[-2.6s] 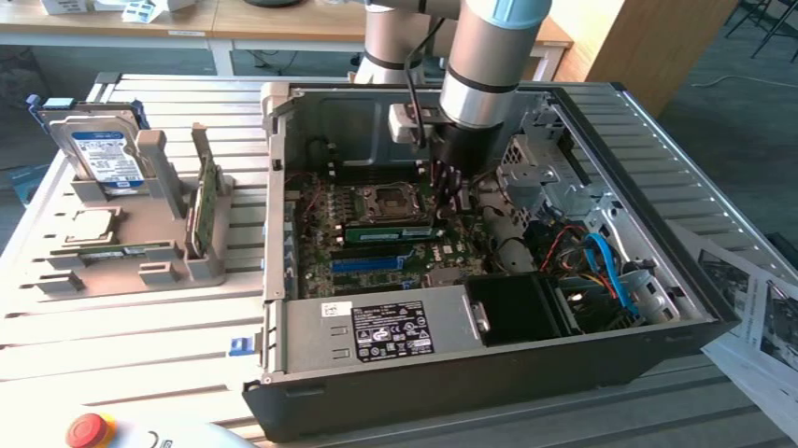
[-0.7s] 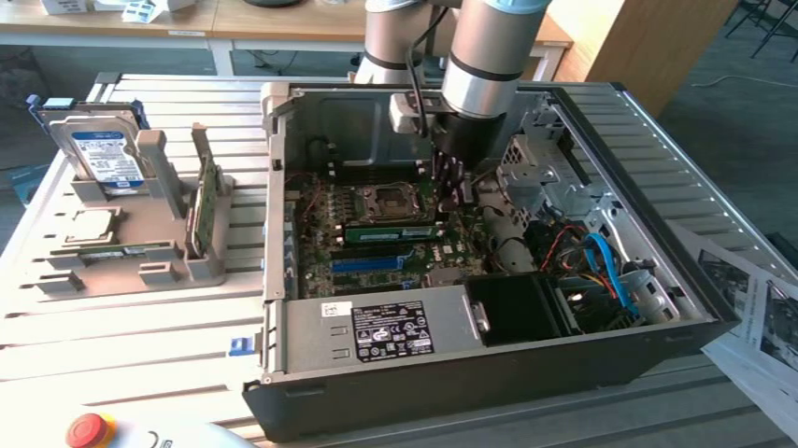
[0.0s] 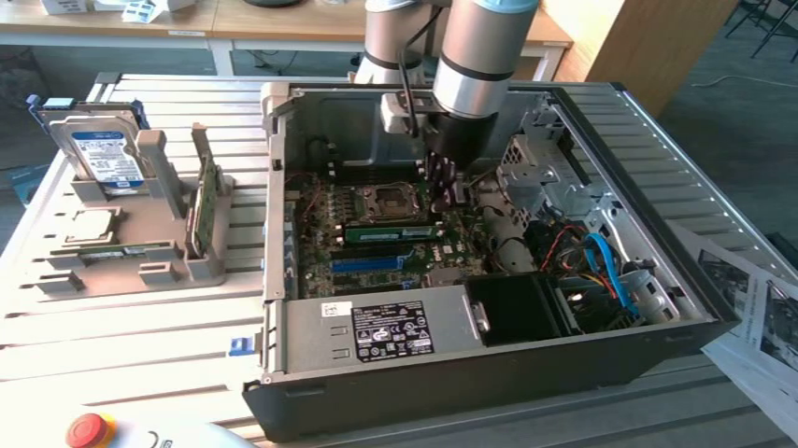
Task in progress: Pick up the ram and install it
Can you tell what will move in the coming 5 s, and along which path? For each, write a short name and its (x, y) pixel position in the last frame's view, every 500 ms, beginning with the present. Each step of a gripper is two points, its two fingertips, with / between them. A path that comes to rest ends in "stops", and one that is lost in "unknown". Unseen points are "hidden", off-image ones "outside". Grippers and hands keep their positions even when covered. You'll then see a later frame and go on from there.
gripper: (430, 220)/(430, 221) (421, 221)/(421, 221) (412, 221)/(412, 221) (404, 222)/(404, 222) (392, 222)/(392, 222) (386, 222)/(386, 223) stops

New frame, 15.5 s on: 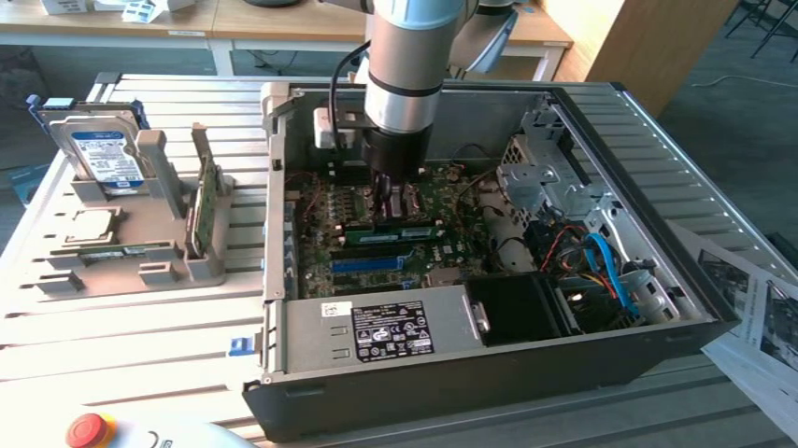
gripper: (378, 232)/(378, 233) (378, 232)/(378, 233) (378, 232)/(378, 232) (378, 230)/(378, 230) (379, 226)/(379, 226) (379, 222)/(379, 222) (380, 216)/(380, 216) (381, 210)/(381, 210) (382, 204)/(382, 204) (383, 197)/(383, 197) (384, 191)/(384, 191)

